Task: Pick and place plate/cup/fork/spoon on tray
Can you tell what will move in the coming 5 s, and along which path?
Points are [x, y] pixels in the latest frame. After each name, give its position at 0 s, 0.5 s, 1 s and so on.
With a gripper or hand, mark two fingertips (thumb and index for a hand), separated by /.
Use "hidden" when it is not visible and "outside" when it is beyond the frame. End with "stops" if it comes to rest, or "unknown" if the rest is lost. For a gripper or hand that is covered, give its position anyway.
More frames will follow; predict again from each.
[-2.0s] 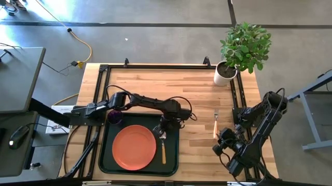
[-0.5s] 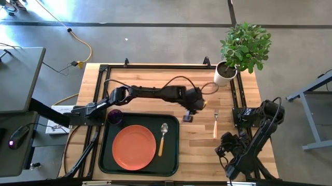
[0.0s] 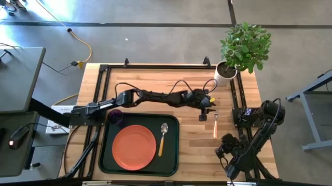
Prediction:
robot's left gripper: [216, 105]/[216, 110] [215, 101]/[216, 106] [214, 105]/[214, 110] [214, 104]/[215, 109] [213, 102]/[213, 106] [207, 98]/[209, 103] [198, 99]/[199, 102] [200, 102]/[200, 106] [198, 100]/[198, 104] [185, 93]/[186, 95] [164, 101]/[165, 103]
robot's right gripper: [225, 141]/[228, 139] [225, 140]/[228, 139] [226, 129]/[226, 129] [223, 122]/[223, 122] [221, 116]/[221, 116] [219, 110]/[219, 110] [217, 117]/[221, 114] [213, 119]/[216, 117] [215, 121]/[219, 119] [215, 122]/[219, 120] [214, 125]/[217, 124]

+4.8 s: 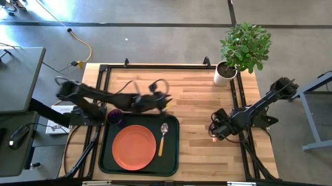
fork with orange handle: [215, 127] [216, 127] [217, 127] [212, 126] [200, 122] [193, 122] [187, 124] [187, 123] [186, 123] [181, 127] [175, 134]
robot's left gripper: [172, 95]/[173, 98] [156, 114]/[156, 117] [149, 115]/[150, 118] [137, 102]/[138, 105] [143, 106]/[144, 109] [159, 112]/[160, 115] [159, 105]/[161, 108] [164, 103]/[165, 106] [165, 103]/[166, 105] [164, 105]/[165, 107] [160, 102]/[161, 104]
robot's right gripper: [214, 124]/[217, 121] [214, 124]/[218, 122] [215, 124]/[217, 123] [212, 123]/[213, 123] [195, 121]/[195, 121] [192, 119]/[192, 119] [182, 122]/[182, 122] [185, 119]/[186, 119] [186, 119]/[187, 118] [176, 129]/[176, 129] [175, 134]/[176, 134]

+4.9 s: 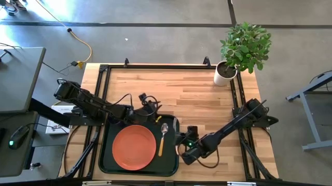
fork with orange handle: [175, 134] [173, 135] [171, 137] stops
robot's left gripper: [161, 102]/[162, 104] [157, 99]/[158, 101] [157, 95]/[158, 97] [157, 96]/[158, 98] [163, 103]/[164, 106] [169, 114]/[169, 117] [152, 110]/[152, 114] [142, 105]/[141, 108] [140, 100]/[140, 103] [131, 94]/[131, 97] [127, 90]/[127, 92]
robot's right gripper: [175, 133]/[176, 133] [173, 137]/[173, 137] [172, 136]/[175, 136] [178, 132]/[182, 131] [184, 126]/[189, 123] [179, 122]/[183, 117] [168, 129]/[168, 126] [186, 103]/[186, 103] [208, 110]/[208, 109] [217, 108]/[217, 108] [226, 109]/[225, 108]

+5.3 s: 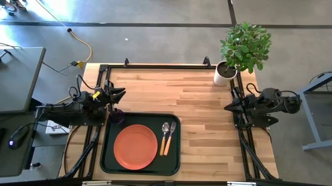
robot's left gripper: [125, 89]/[125, 91] [127, 94]/[127, 97] [130, 101]/[130, 104] [127, 100]/[127, 103] [129, 100]/[129, 103] [131, 105]/[131, 105] [132, 103]/[132, 104] [130, 101]/[130, 101] [129, 100]/[129, 100] [131, 102]/[131, 102] [131, 102]/[131, 102]
robot's right gripper: [225, 109]/[225, 108] [214, 110]/[214, 110] [213, 112]/[213, 112] [214, 115]/[213, 115] [213, 114]/[213, 113] [210, 113]/[210, 113] stops

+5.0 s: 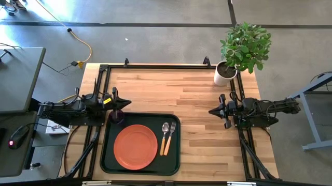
human hand: outside outside outside outside [0, 163]/[4, 156] [2, 155]/[10, 146] [4, 145]/[12, 135] [6, 140]/[14, 129] stops

